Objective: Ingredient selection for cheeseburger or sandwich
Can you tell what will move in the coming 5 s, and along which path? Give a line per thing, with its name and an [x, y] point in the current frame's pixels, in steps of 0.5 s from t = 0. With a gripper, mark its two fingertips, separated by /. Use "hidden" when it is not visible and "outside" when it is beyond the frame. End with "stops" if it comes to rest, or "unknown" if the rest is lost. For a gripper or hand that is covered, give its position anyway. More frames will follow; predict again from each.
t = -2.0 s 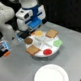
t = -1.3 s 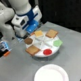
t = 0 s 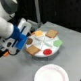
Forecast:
robot gripper: [31, 35]/[23, 47] [30, 37]/[24, 49] [29, 39]/[25, 51] [28, 42]/[26, 53] [30, 44]/[27, 55] [30, 45]/[29, 56] [31, 45]/[29, 56] [31, 45]/[30, 56] [31, 46]/[30, 55] [30, 47]/[30, 54] [30, 49]/[30, 52]

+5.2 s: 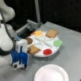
slice of bread: [33, 49] [32, 50] [31, 50] [31, 51] [31, 52] [36, 54] [41, 60] [44, 65] [45, 70] [47, 72] [48, 75]
robot gripper: [30, 50]/[30, 52] [29, 50]/[28, 52] [28, 51]/[27, 53] [27, 51]/[26, 53] [27, 51]/[27, 54] [32, 53]/[32, 55] [37, 58]/[37, 61] [41, 64]/[40, 67] [43, 69]/[42, 71] [44, 71]/[44, 74] [46, 74]/[46, 76]

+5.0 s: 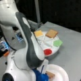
slice of bread: [48, 75] [49, 75] [51, 76] [52, 77] [52, 78] stops
robot gripper: [46, 74]/[46, 76] [47, 74]/[47, 76] [48, 75]/[48, 77] [49, 76]/[48, 78] [49, 77]/[49, 79] [50, 75]/[48, 80] [50, 71]/[46, 79] [48, 68]/[44, 76] [47, 64]/[42, 74] [45, 57]/[39, 68] [45, 49]/[37, 58]

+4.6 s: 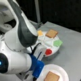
robot gripper: [45, 56]/[38, 66] [45, 48]/[37, 56] [45, 41]/[36, 48] [45, 36]/[36, 43] [45, 33]/[37, 40] [45, 34]/[38, 41] [47, 34]/[40, 40] [48, 33]/[41, 40] [47, 34]/[41, 41] [47, 36]/[40, 43] [47, 37]/[40, 44]

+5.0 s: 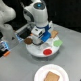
robot gripper: [47, 37]/[40, 44] [47, 37]/[40, 44] [46, 36]/[40, 43] [45, 34]/[38, 41] [45, 34]/[38, 41] [44, 35]/[37, 41] [44, 35]/[37, 42] [45, 36]/[37, 43] [45, 37]/[38, 44] [46, 38]/[39, 45] [46, 38]/[39, 45]

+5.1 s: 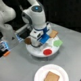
brown burger patty: [29, 41] [28, 41] [28, 42] [28, 43] [28, 45] [29, 46] [29, 47] [29, 47] [30, 48] [30, 49] [31, 49]
yellow cheese slice: hidden hidden hidden [35, 35] [34, 35] [33, 36] [32, 37] [32, 37] [31, 38] [31, 39] [31, 39]
slice of bread: [52, 34] [52, 33] [51, 33] [49, 33] [48, 32] [46, 32] [44, 32] [44, 32] hidden hidden hidden
green lettuce leaf: [58, 43] [58, 43] [58, 42] [58, 41] [58, 39] [57, 38] [56, 37] [56, 37] [56, 36] [55, 36] [55, 35]
red tomato slice: [48, 52] [48, 52] [50, 51] [51, 51] [53, 50] [55, 48] [56, 47] [56, 47] [56, 47] [57, 46] [57, 45]
robot gripper: [46, 38]/[39, 45] [46, 38]/[40, 45] [45, 38]/[40, 45] [44, 38]/[41, 46] [43, 38]/[43, 47] [42, 38]/[44, 47] [42, 38]/[46, 47] [41, 38]/[46, 47] [41, 37]/[46, 46] [41, 37]/[46, 46] [41, 36]/[46, 45]

